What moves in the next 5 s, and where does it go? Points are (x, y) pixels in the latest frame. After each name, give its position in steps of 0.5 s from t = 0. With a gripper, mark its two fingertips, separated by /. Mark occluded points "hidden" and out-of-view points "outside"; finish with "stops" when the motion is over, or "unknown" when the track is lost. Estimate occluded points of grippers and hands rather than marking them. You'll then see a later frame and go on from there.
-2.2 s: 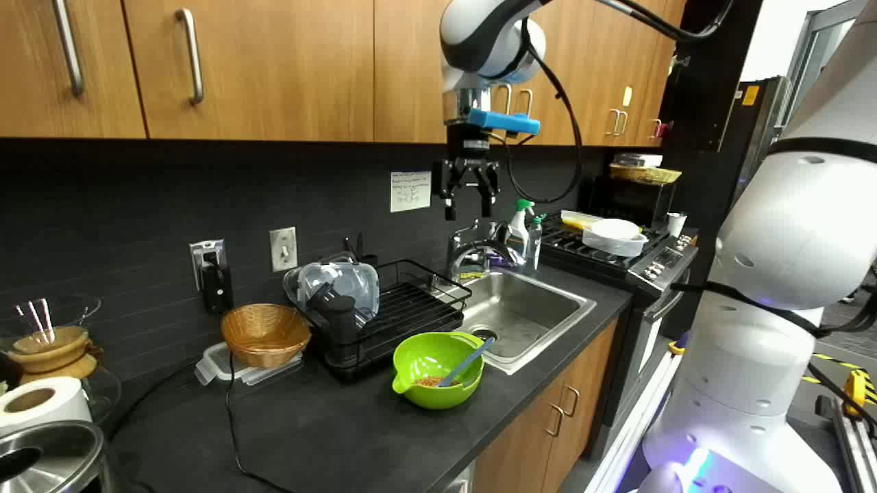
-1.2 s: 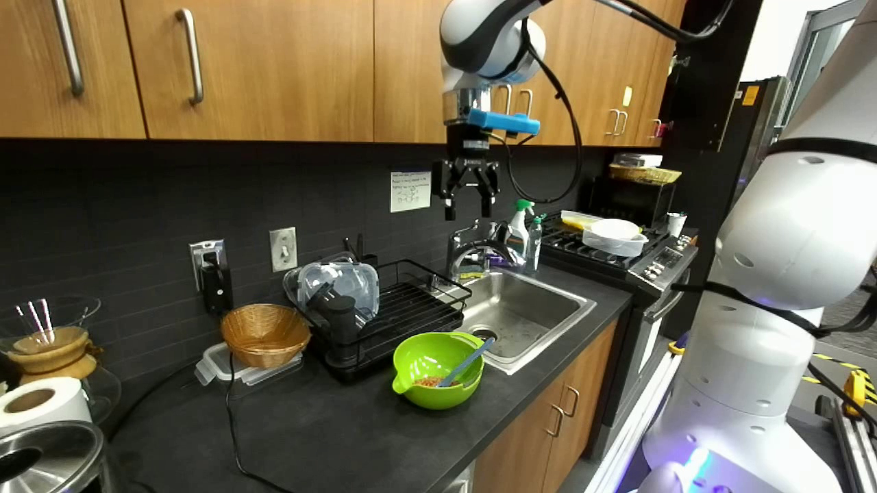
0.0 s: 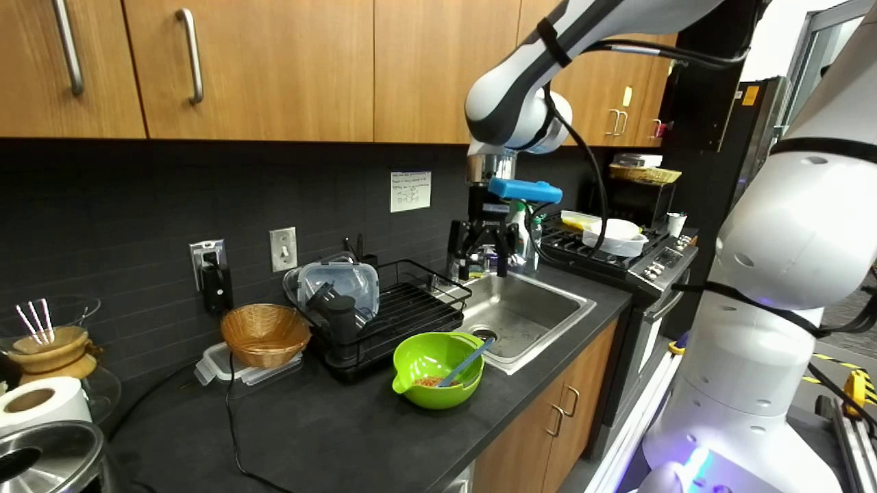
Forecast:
gripper: (499, 277)/(465, 280) (505, 291)/(471, 293) (505, 303)/(471, 302) (509, 321)/(474, 316) (524, 339)/(488, 330) (509, 344)/(473, 332) (478, 345)/(443, 329) (488, 358)/(453, 341) (510, 364)/(473, 349) (516, 348)/(481, 336) (515, 339)/(480, 328)

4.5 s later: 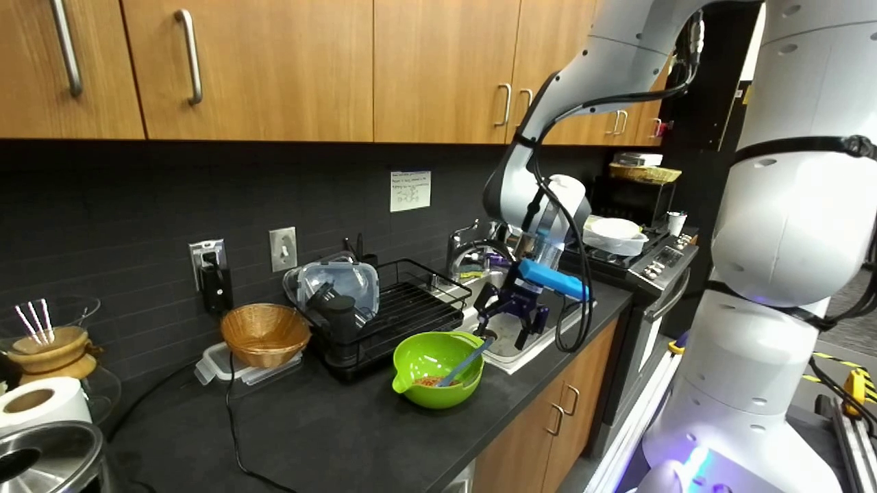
gripper: (516, 349)/(480, 337) (515, 339)/(481, 328) (515, 338)/(480, 327) (515, 338)/(480, 327) (515, 338)/(480, 327) (511, 335)/(477, 324) (500, 330)/(467, 318) (496, 338)/(462, 327) (523, 359)/(487, 350) (521, 349)/(486, 344) (505, 339)/(472, 335)

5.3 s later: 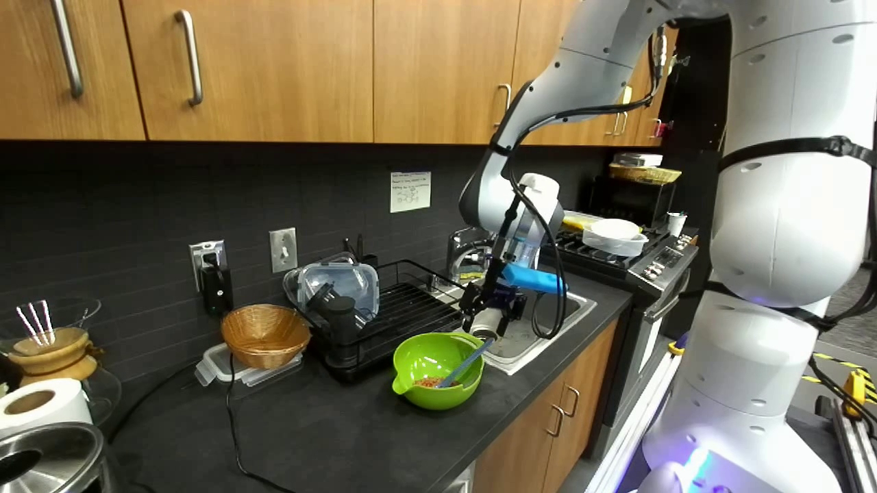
blue spoon: (465, 364) (465, 364) (459, 366) (453, 367) stops
gripper: (498, 335)/(467, 331) (485, 336)/(471, 335) (489, 338)/(472, 336) (506, 342)/(474, 338) (503, 342)/(470, 338) (495, 342)/(462, 340) (486, 344)/(454, 345) (484, 347)/(453, 350) (487, 343)/(456, 348) (482, 336)/(452, 347) (497, 331)/(469, 348)

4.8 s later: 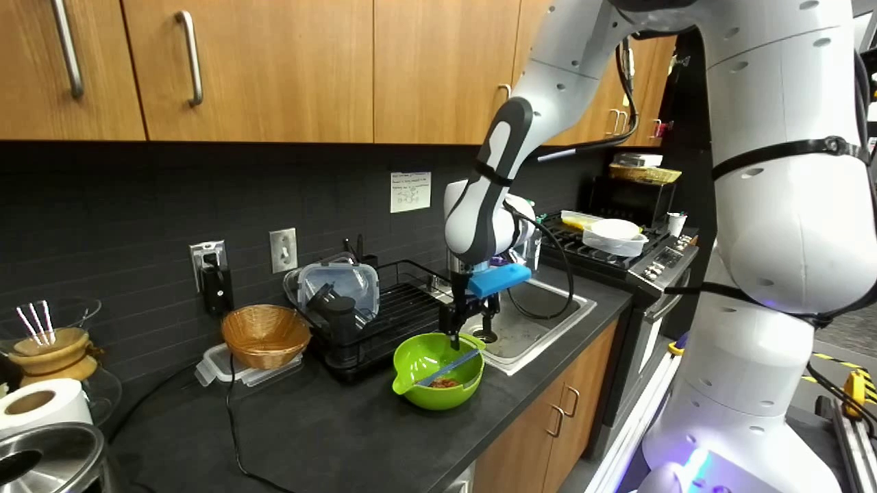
gripper: (486, 333)/(457, 347) (503, 326)/(476, 346) (503, 321)/(477, 343) (501, 310)/(480, 338) (498, 299)/(486, 330) (487, 297)/(485, 330) (473, 296)/(479, 328) (466, 302)/(478, 331) (467, 303)/(479, 332) (453, 305)/(467, 333) (411, 320)/(432, 348)

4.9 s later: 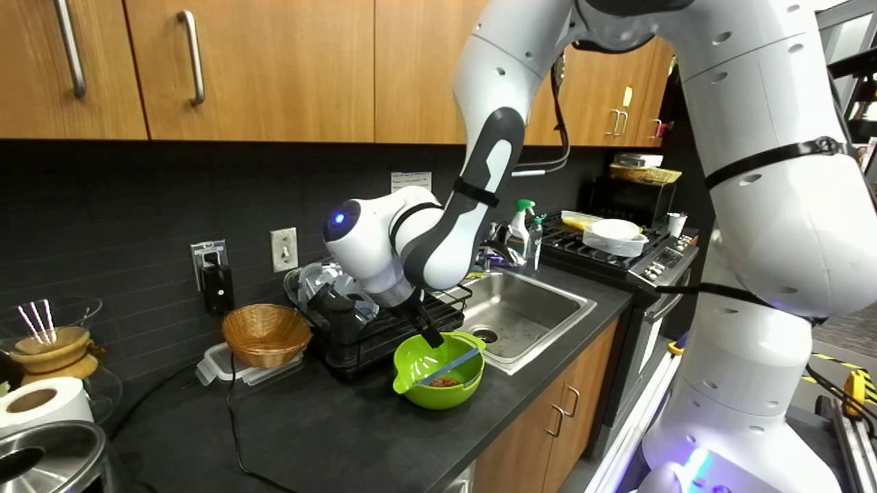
gripper: (418, 314)/(438, 342) (414, 335)/(434, 364) (426, 331)/(445, 361) (432, 334)/(452, 363) (440, 339)/(460, 366) (445, 342)/(465, 369) (448, 347)/(468, 373) (452, 348)/(470, 374) stops

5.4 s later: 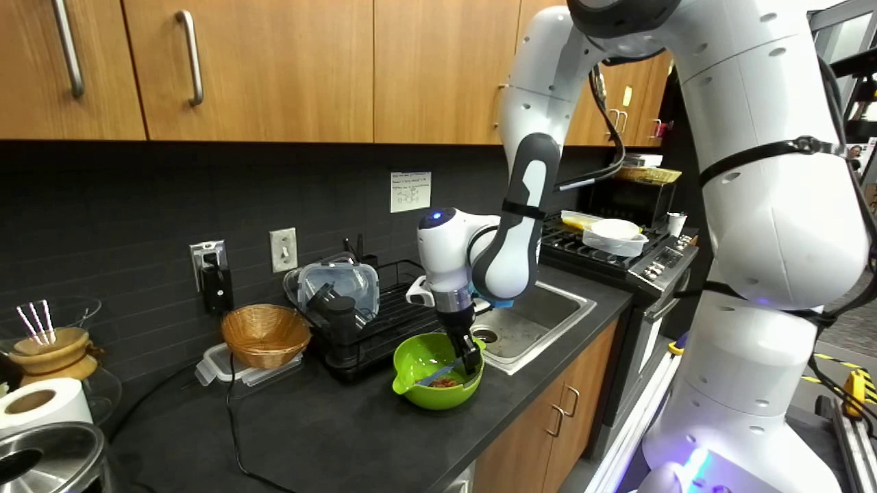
blue spoon: (447, 368) (444, 371) (444, 371) (437, 369) (439, 365) (448, 357) (460, 350) (464, 352) stops
gripper: (460, 356)/(470, 371) (463, 362)/(467, 367) (462, 361)/(466, 367) (461, 358)/(464, 363) (466, 351)/(469, 357) (473, 338)/(477, 343) (490, 332)/(493, 338) (505, 332)/(508, 337) (504, 331)/(507, 336) (497, 329)/(501, 334) (494, 334)/(497, 339)

